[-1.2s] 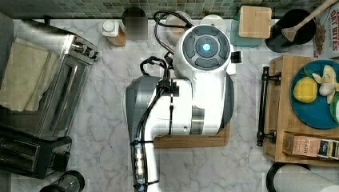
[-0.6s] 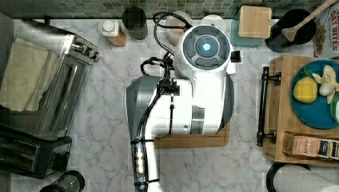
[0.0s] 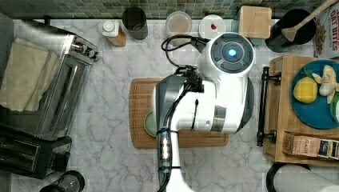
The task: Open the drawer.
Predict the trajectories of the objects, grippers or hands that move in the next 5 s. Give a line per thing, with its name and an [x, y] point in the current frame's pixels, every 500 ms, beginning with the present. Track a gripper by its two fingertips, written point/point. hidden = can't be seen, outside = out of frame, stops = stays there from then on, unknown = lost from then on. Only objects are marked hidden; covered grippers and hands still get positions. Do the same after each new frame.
wooden drawer with black handle: [296, 110] [296, 110] [296, 110] [296, 110] [296, 110] [296, 110] [296, 110] [296, 110] [295, 110] [291, 109] [270, 106]
gripper: [221, 80]/[194, 75] [260, 82]/[233, 77] [281, 93]/[256, 85] [277, 95]/[252, 88] [271, 92]/[247, 87] [276, 94]/[252, 88] [270, 100]/[248, 94] [268, 102]/[247, 96] [267, 104]/[245, 99] [264, 105]/[243, 98] [244, 100]/[225, 90]

